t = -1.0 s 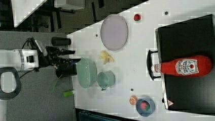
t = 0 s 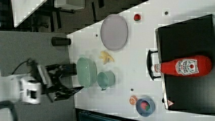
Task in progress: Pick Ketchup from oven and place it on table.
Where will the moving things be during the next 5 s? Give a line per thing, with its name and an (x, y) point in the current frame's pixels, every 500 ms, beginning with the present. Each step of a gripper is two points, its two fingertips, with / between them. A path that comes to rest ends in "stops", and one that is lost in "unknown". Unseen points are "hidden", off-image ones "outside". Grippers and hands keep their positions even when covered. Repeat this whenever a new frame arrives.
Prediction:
red plush ketchup bottle: (185, 67) (185, 67) (185, 67) (185, 67) (185, 67) (164, 69) (136, 68) (101, 55) (112, 58) (125, 63) (129, 64)
black robot gripper: (84, 87)/(75, 66) (134, 90)/(130, 68) (163, 84)/(161, 59) (170, 82)/(168, 59) (176, 81)/(176, 59) (163, 79)/(161, 61) (140, 75)/(138, 60) (104, 60)/(100, 50) (115, 63)/(111, 54) (127, 68)/(124, 59) (127, 64)/(119, 54)

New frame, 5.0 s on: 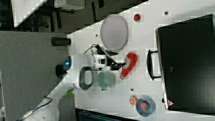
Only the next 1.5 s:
black robot gripper: (126, 64)/(118, 53) (89, 59)/(79, 47) (72, 63)/(63, 50) (80, 74)/(74, 58)

